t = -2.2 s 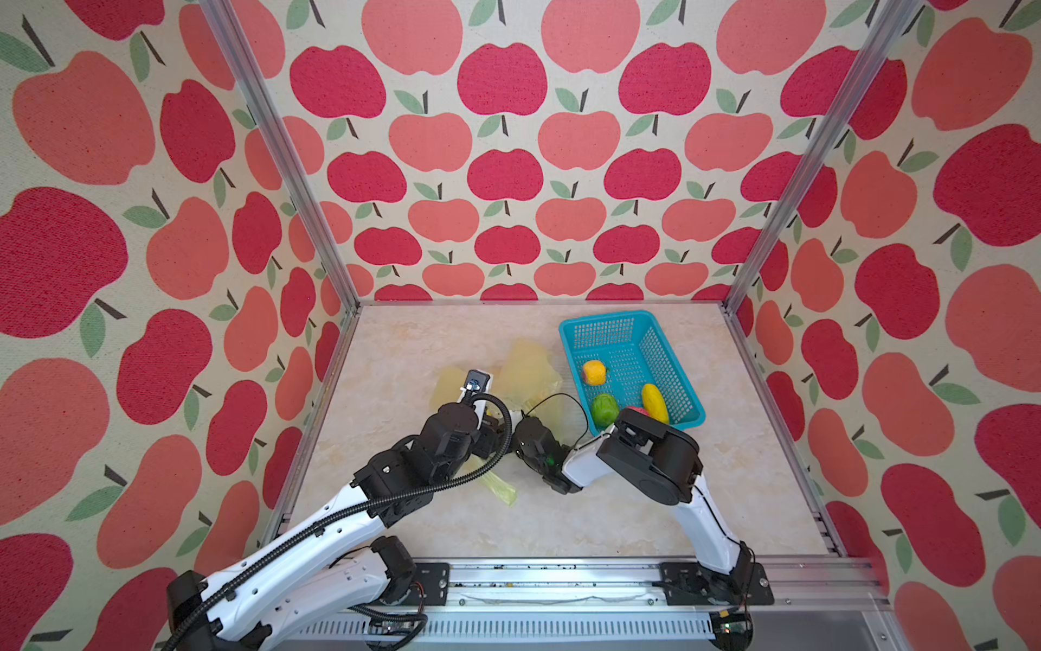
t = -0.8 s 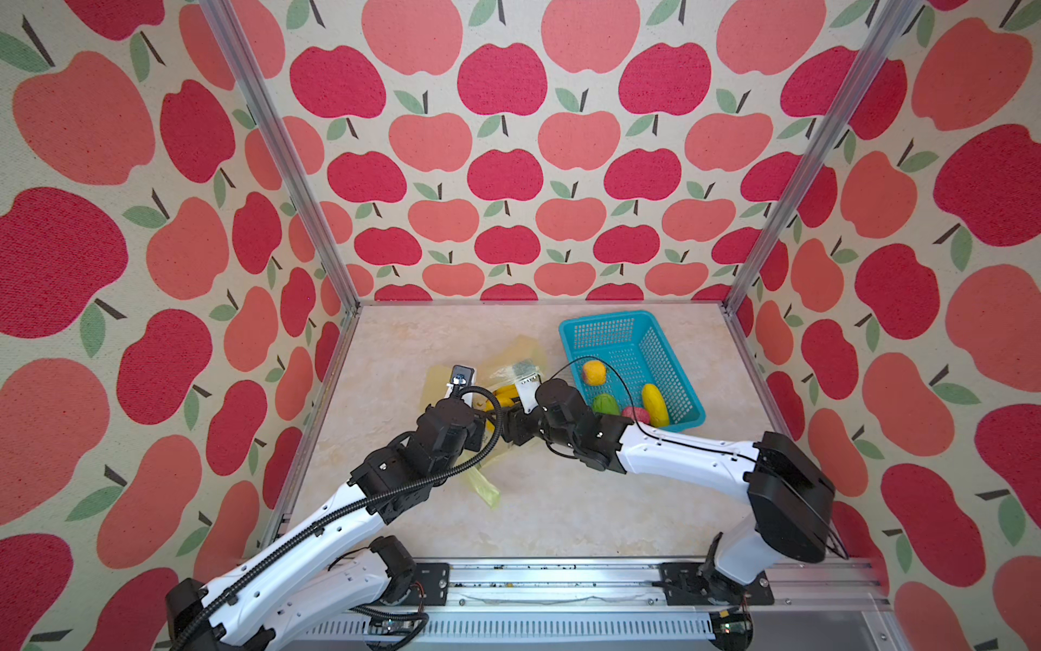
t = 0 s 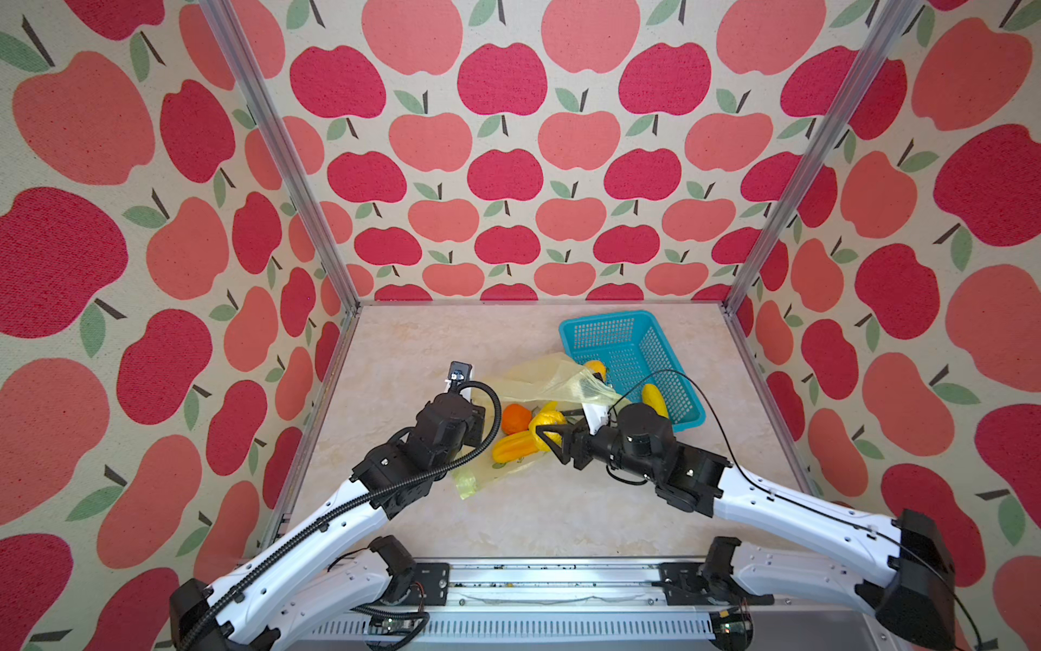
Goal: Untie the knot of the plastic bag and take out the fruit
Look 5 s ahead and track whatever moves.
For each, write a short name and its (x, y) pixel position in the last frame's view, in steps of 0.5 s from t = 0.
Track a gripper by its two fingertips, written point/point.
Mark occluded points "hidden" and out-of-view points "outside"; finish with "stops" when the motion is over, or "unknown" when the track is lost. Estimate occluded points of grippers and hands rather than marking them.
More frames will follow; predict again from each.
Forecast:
round yellow lemon: (548, 428) (516, 456) (519, 472) (623, 409) (649, 400) (627, 395) stops
robot's right gripper: (538, 429)/(556, 417) (503, 458)/(520, 443) (509, 483)/(519, 455) (608, 408)/(633, 395) (636, 402)/(662, 401) (622, 385)/(645, 385) (615, 386)/(638, 387) (630, 378)/(663, 379) (603, 417)/(622, 400) (560, 467)/(576, 435) (575, 465)/(591, 432)

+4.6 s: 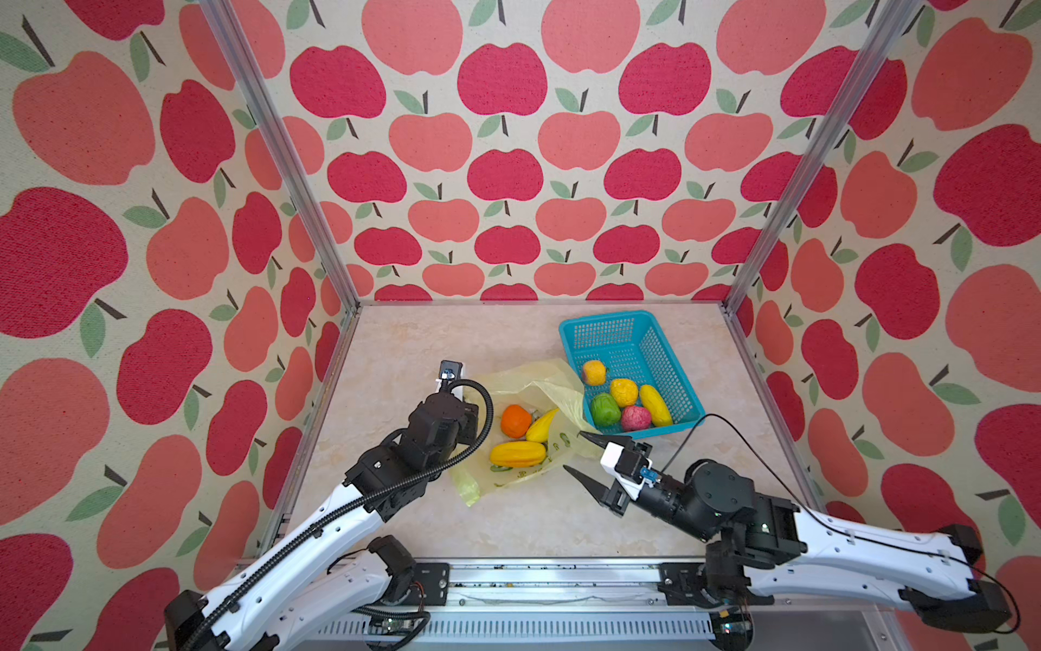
round orange: (516, 422) (516, 422) (516, 422) (516, 422) (513, 419) (510, 414) (513, 417) (517, 430) (534, 439) (614, 415) (662, 400)
robot's right gripper: (563, 466)/(579, 435) (570, 465)/(585, 433) (504, 459)/(516, 440) (508, 466)/(537, 441) (503, 436)/(537, 417) (500, 418)/(533, 403) (506, 418)/(530, 407) (508, 430)/(531, 413) (510, 454)/(530, 428) (601, 416)/(628, 397) (645, 398)/(675, 394)

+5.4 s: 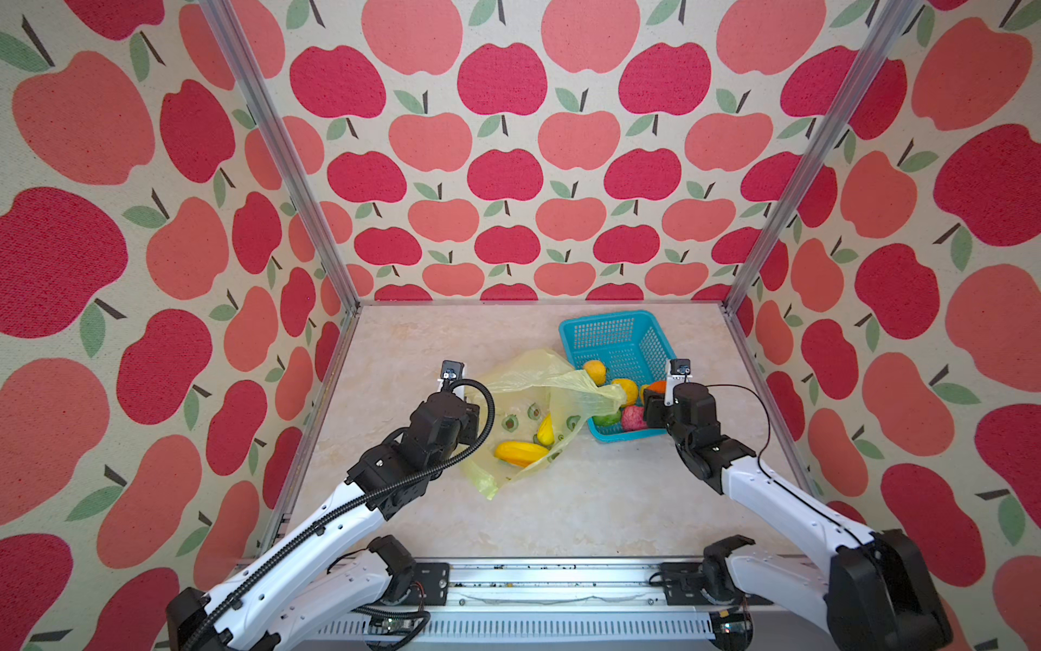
round orange: (660, 392) (649, 365) hidden hidden hidden (636, 369) stops
robot's right gripper: (646, 392)/(672, 392) (635, 359)/(659, 359) (630, 353)/(653, 352) (625, 355)/(651, 354) (619, 362)/(651, 359) (647, 340)/(678, 337) (565, 405)/(585, 379) (524, 452)/(534, 427) (518, 471)/(529, 438) (515, 463)/(527, 434) (516, 460)/(524, 441)

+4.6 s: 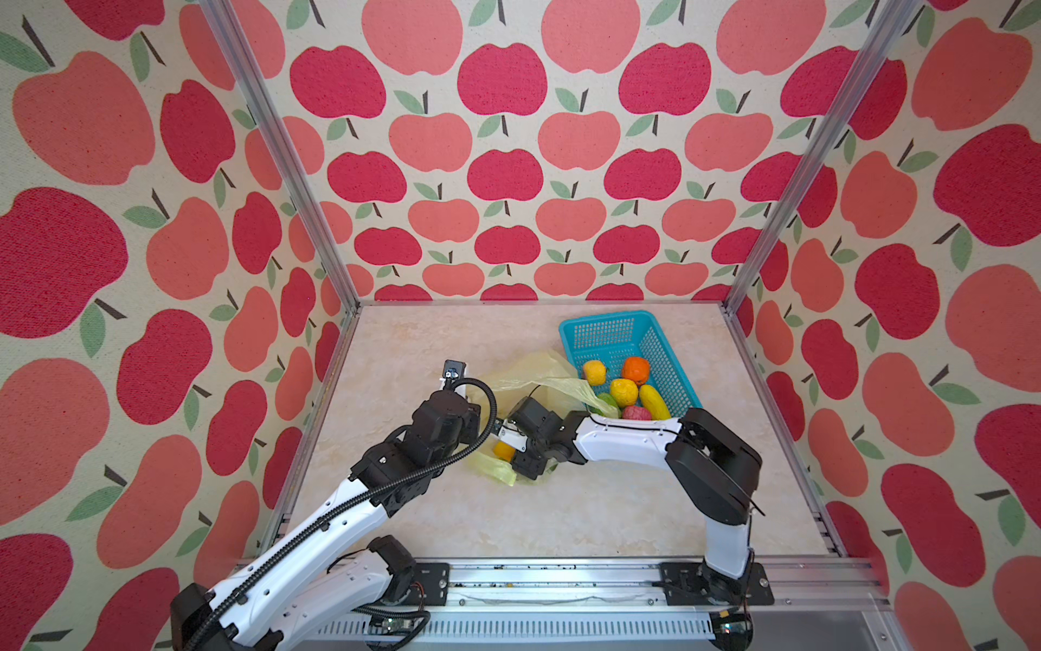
oblong orange-yellow fruit: (519, 451) (522, 444) (526, 438) (530, 432) (580, 418) (634, 403) (656, 393) (634, 368) (618, 351) (613, 354) (613, 360)
robot's right gripper: (515, 466)/(527, 437) (517, 458)/(524, 441) (520, 448)/(528, 433) (523, 448)/(530, 433) (561, 443)/(569, 426) (628, 405)/(641, 398) (650, 393)/(663, 393) (620, 367)/(632, 368) (610, 348)/(622, 349) (605, 355)/(618, 355) (607, 357)/(630, 358)

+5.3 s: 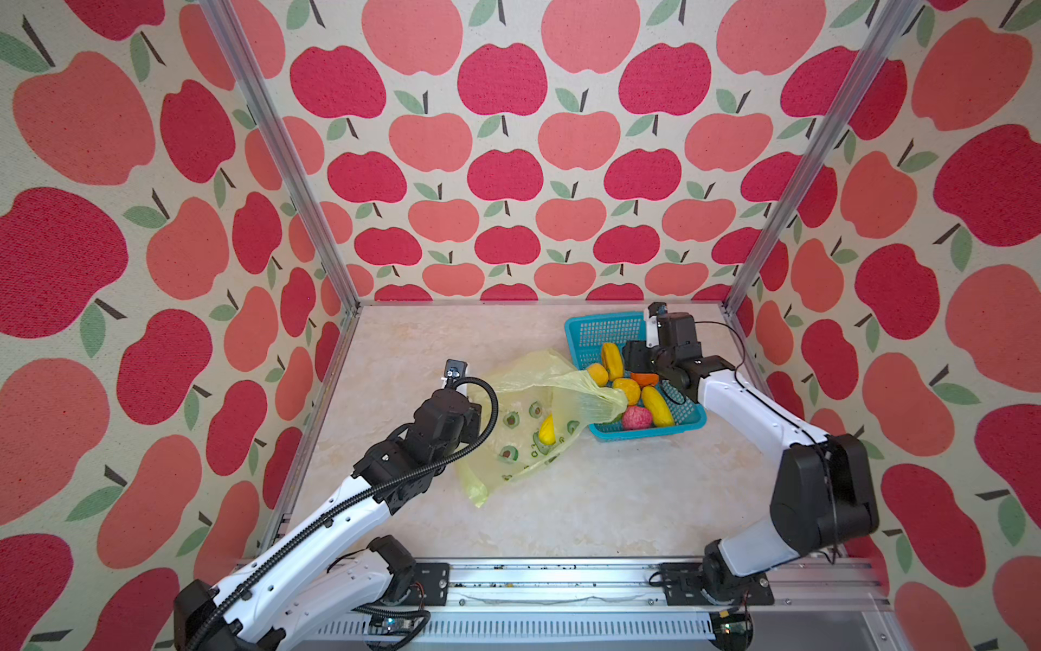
translucent yellow plastic bag: (527, 415) (527, 415) (527, 415) (527, 415) (527, 416) (527, 417) (527, 411) (524, 406) (496, 402) (467, 401) (462, 412)
long bright yellow fruit: (547, 428) (547, 428) (547, 428) hidden hidden hidden hidden hidden hidden (478, 418) (470, 417)
robot's left gripper: (466, 398)/(467, 398) (466, 398)/(467, 398) (466, 398)/(467, 398) (466, 398)/(467, 398) (466, 398)/(467, 398) (466, 398)/(467, 398) (465, 397)/(467, 398) (466, 397)/(467, 398) (448, 394)/(450, 394) (446, 364)/(448, 364) (454, 411)/(455, 411)
robot's right gripper: (623, 350)/(650, 351) (647, 357)/(675, 354) (574, 412)/(594, 387) (521, 438)/(530, 413) (519, 438)/(526, 417) (521, 435)/(528, 415) (547, 430)/(559, 406) (549, 420)/(557, 407) (523, 406)/(525, 403) (502, 406)/(507, 398) (483, 449)/(493, 431)

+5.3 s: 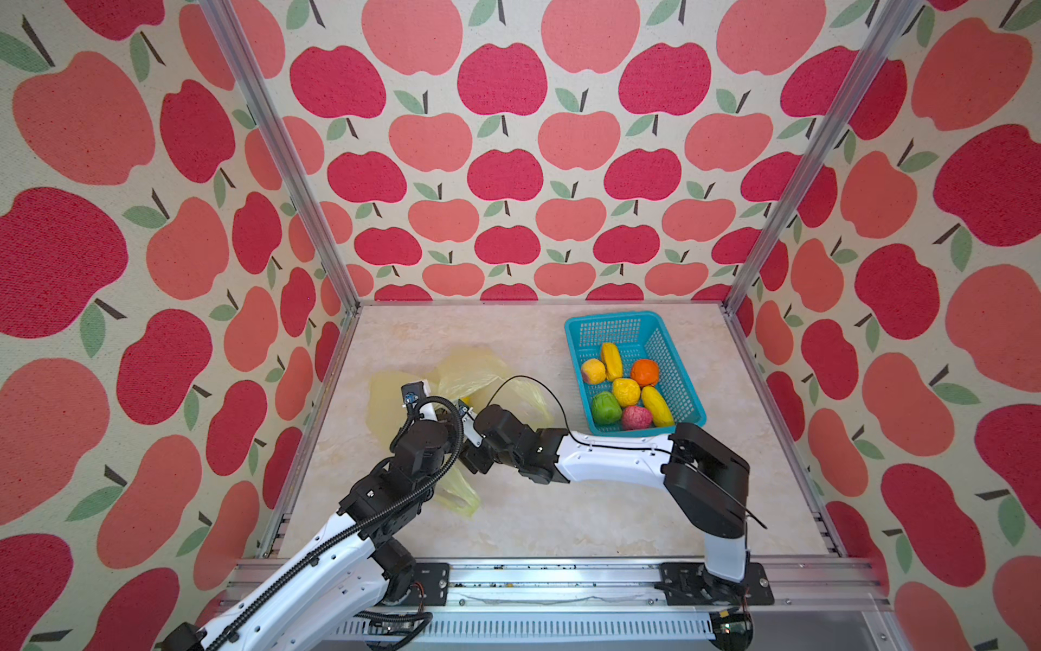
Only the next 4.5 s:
translucent yellow plastic bag: (459, 418) (456, 409) (456, 403) (457, 403) (458, 402) (460, 396) (464, 388) (469, 378) (478, 373) (482, 372)
long bright yellow fruit: (465, 417) hidden hidden hidden (464, 409) (478, 408) (533, 395) (608, 376) (641, 368) (635, 361)
robot's left gripper: (442, 407)/(444, 406) (449, 409)/(450, 409) (454, 410)/(456, 410) (457, 408)/(459, 407) (451, 407)/(453, 406) (452, 407)/(453, 407) (457, 401)/(459, 400) (468, 391)/(469, 391) (483, 385)/(484, 384) (487, 389)/(488, 388)
robot's right gripper: (453, 448)/(472, 423) (450, 418)/(479, 402) (435, 412)/(465, 395) (437, 403)/(459, 391) (460, 412)/(472, 404) (470, 425)/(481, 416) (510, 423)/(521, 413) (591, 394)/(605, 388) (641, 384)/(652, 384) (625, 367)/(636, 368)

